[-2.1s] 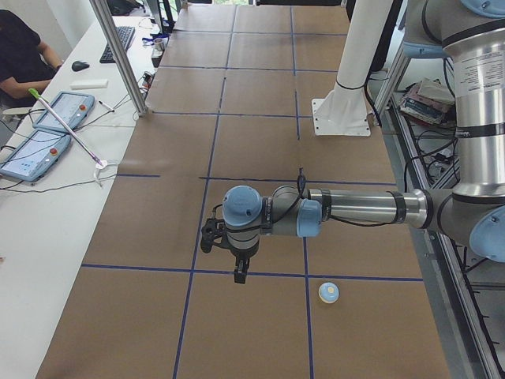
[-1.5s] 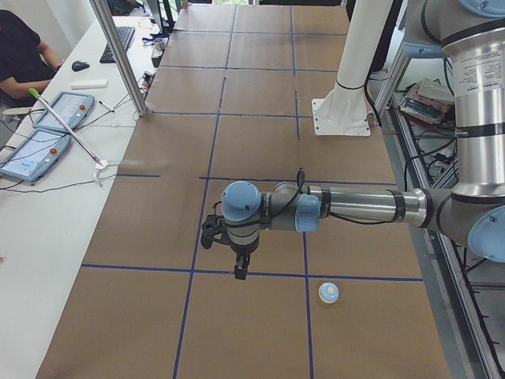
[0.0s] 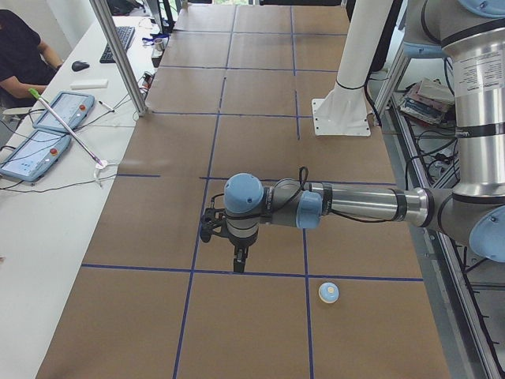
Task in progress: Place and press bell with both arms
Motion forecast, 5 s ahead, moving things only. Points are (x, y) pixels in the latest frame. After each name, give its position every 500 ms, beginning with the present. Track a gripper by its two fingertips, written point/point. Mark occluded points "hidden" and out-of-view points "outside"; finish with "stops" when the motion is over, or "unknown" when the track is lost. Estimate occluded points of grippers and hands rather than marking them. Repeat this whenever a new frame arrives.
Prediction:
small blue bell: (328, 293) (328, 293) (328, 293) (328, 293) (328, 293) (328, 293) (328, 293) (328, 293) (328, 293) (314, 271) (297, 248)
robot's left gripper: (240, 266)/(244, 238) (241, 263)/(246, 235) (263, 263)/(267, 239) (288, 278)/(293, 255) (315, 291)/(316, 267) (325, 300)/(325, 275) (328, 302)/(328, 277) (328, 305)/(328, 280) (328, 305)/(328, 283) (324, 296)/(325, 279) (301, 260)/(303, 243)

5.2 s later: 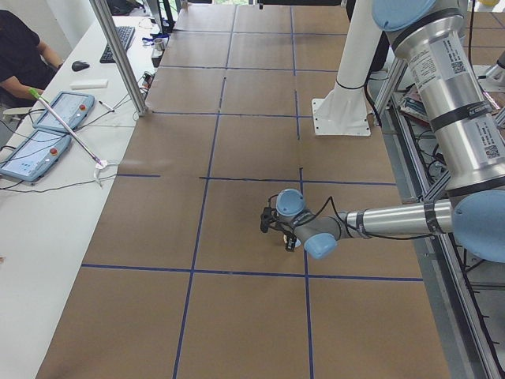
small blue bell: (292, 240) (270, 199) (249, 159) (227, 118) (229, 111) (231, 110) (233, 112) (233, 112) (233, 112) (233, 112) hidden
robot's left gripper: (291, 246)/(293, 230) (258, 192)/(261, 178) (232, 137)/(234, 126) (225, 117)/(227, 108) (230, 115)/(232, 107) (234, 116)/(235, 108) (231, 116)/(232, 106) (219, 108)/(220, 97) (210, 110)/(211, 96) (216, 127)/(217, 111) (224, 146)/(225, 128)
robot's right gripper: (262, 13)/(260, 7) (261, 13)/(259, 8) (262, 14)/(259, 8) (261, 14)/(260, 9) (261, 14)/(259, 8) (261, 14)/(259, 9) (261, 14)/(259, 9) (254, 15)/(252, 10) (243, 32)/(241, 29) (239, 56)/(240, 53) (241, 86)/(245, 82)

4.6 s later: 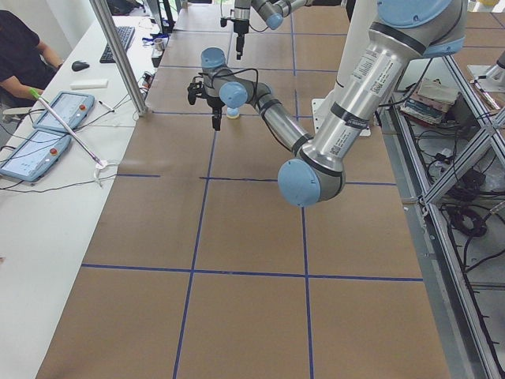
robot's left gripper: (218, 131)/(220, 114) (226, 149)/(227, 131) (230, 156)/(232, 137) (230, 156)/(232, 137) (230, 156)/(233, 137) (230, 155)/(233, 136) (230, 155)/(233, 137) (229, 164)/(234, 145) (220, 199)/(231, 180) (215, 244)/(229, 221) (231, 261)/(241, 234)
robot's right gripper: (239, 63)/(241, 59) (240, 92)/(243, 89) (234, 103)/(234, 103) (233, 107)/(233, 107) (233, 108)/(233, 108) (234, 108)/(234, 108) (233, 88)/(233, 88) (239, 51)/(240, 50) (247, 23)/(248, 17) (258, 11)/(256, 5) (261, 9)/(259, 4)

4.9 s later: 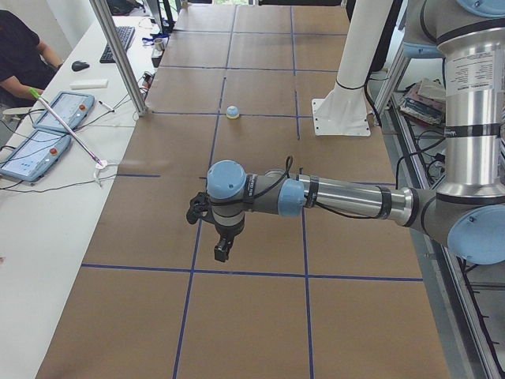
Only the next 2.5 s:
robot's left gripper: (227, 259)/(238, 233) (238, 265)/(246, 237) (239, 266)/(246, 239) (238, 263)/(246, 235) (240, 265)/(248, 238) (242, 264)/(250, 237)

